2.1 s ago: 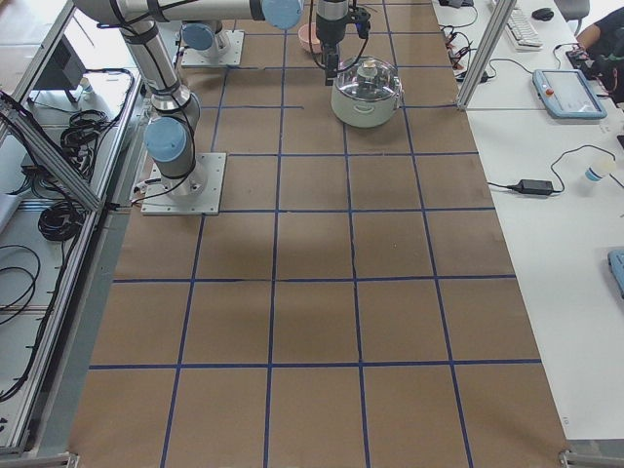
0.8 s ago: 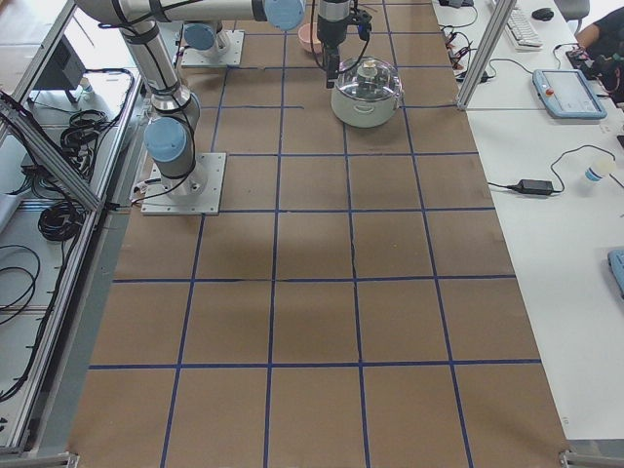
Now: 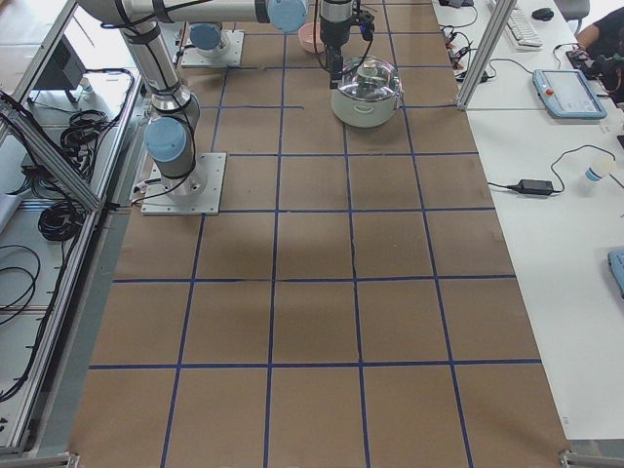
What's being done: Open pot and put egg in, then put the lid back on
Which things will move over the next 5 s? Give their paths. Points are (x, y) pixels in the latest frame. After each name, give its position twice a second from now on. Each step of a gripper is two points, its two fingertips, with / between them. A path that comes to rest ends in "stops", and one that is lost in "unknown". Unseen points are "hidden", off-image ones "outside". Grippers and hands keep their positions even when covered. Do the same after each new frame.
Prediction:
robot's left gripper: (326, 12)/(323, 24) (321, 18)/(316, 30) (323, 17)/(318, 30) (319, 23)/(315, 34) (318, 26)/(314, 37) (318, 27)/(314, 38) (318, 28)/(314, 39) (319, 31)/(314, 41) (320, 35)/(315, 45) stops
robot's right gripper: (330, 70)/(334, 89) (331, 70)/(335, 90) (331, 71)/(335, 91) (331, 72)/(335, 91) (331, 72)/(335, 91) (331, 72)/(334, 92) (331, 73)/(335, 93) (331, 72)/(335, 91) (334, 65)/(337, 85) (352, 37)/(355, 57) (363, 37)/(365, 55)

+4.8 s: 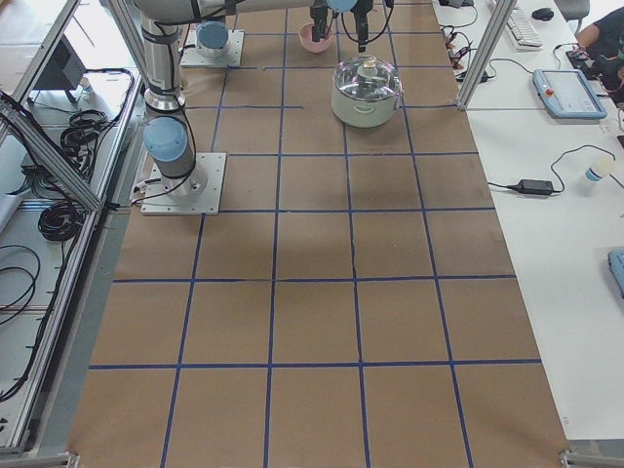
glass pot lid: (368, 78) (368, 78) (368, 78) (368, 78) (368, 78) (368, 78) (371, 76) (374, 74) (373, 75) (360, 84) (352, 90)
robot's left gripper: (322, 37)/(317, 47) (322, 39)/(318, 48) (321, 43)/(318, 48) (321, 43)/(319, 48) (325, 39)/(322, 45) (326, 29)/(324, 34) (328, 17)/(326, 22) (334, 5)/(333, 10) (344, 9)/(344, 15) (361, 31)/(362, 37) (371, 53)/(373, 59)
robot's right gripper: (359, 33)/(361, 52) (368, 45)/(370, 63) (367, 56)/(370, 73) (365, 61)/(367, 76) (368, 58)/(371, 73) (368, 61)/(370, 73) (369, 62)/(370, 72) (374, 57)/(376, 66) (380, 55)/(382, 65) (368, 68)/(371, 80) (352, 71)/(356, 83)

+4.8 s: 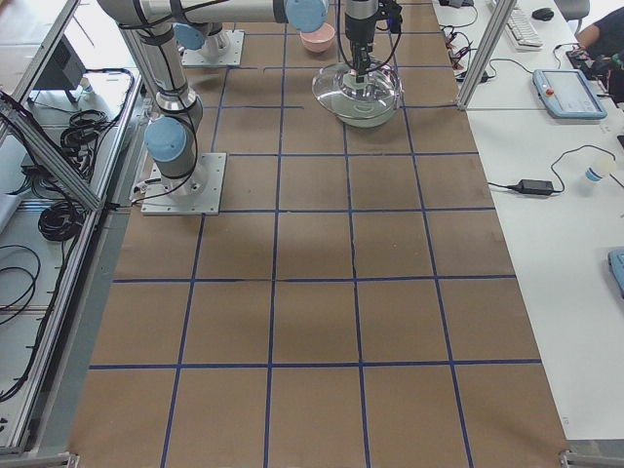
glass pot lid: (353, 90) (351, 90) (349, 91) (349, 90) (353, 81) (358, 73) (359, 70) (360, 70) (361, 71) (364, 73) (366, 75)
robot's left gripper: (369, 45)/(370, 51) (373, 62)/(374, 69) (376, 64)/(378, 71) (377, 59)/(379, 69) (377, 36)/(380, 47) outside/(356, 9) outside outside stops
robot's right gripper: (357, 70)/(360, 82) (351, 72)/(354, 84) (351, 71)/(354, 83) (351, 71)/(354, 83) (352, 69)/(355, 81) (360, 55)/(363, 66) (362, 45)/(365, 55) (360, 51)/(363, 61) (362, 55)/(365, 65) (364, 60)/(368, 69) (368, 57)/(372, 67)

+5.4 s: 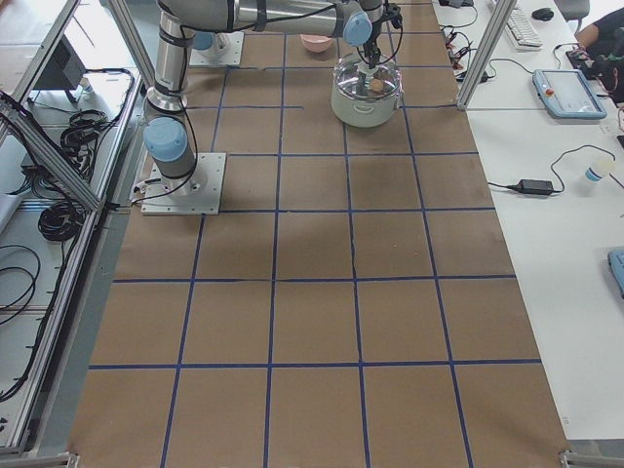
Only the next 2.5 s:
robot's right gripper: (367, 59)/(372, 68) (368, 59)/(372, 69) (369, 55)/(376, 70) (379, 58)/(385, 78) (343, 61)/(347, 82) (331, 64)/(335, 85)

